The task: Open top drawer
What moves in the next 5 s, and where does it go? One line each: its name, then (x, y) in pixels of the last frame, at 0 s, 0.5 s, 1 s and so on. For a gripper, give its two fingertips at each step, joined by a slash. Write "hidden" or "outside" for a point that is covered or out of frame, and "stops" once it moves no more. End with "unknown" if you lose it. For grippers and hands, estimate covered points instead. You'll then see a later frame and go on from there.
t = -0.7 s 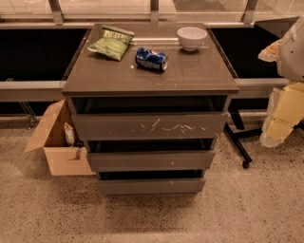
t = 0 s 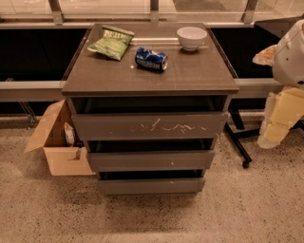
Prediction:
robot gripper with yellow fingers: (254, 60)/(264, 145) (242, 72)/(254, 147) (230, 83)/(245, 149) (225, 88)/(242, 152) (212, 100)/(234, 156) (203, 110)/(225, 159) (199, 110)/(217, 158) (196, 109)/(212, 156) (195, 108)/(213, 155) (194, 107)/(213, 153) (193, 109)/(209, 148)

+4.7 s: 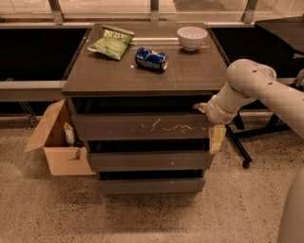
scratched gray drawer: (150, 119) (150, 120) (150, 122) (150, 125) (150, 127) stops
robot gripper with yellow fingers: (193, 107)/(213, 152) (193, 111)/(207, 145) (192, 114)/(201, 138) (192, 121)/(197, 134) (192, 125)/(197, 135) (192, 125)/(197, 135) (192, 121)/(201, 140) (190, 118)/(206, 147) (187, 121)/(207, 153) (184, 123)/(209, 158) (182, 125)/(201, 158)

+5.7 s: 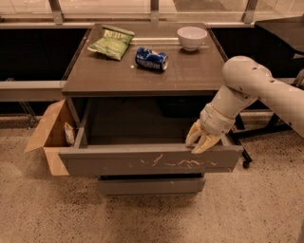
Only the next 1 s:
robot gripper with yellow fingers: (187, 144)/(193, 152) (192, 150)/(194, 154) (192, 150)/(194, 154)

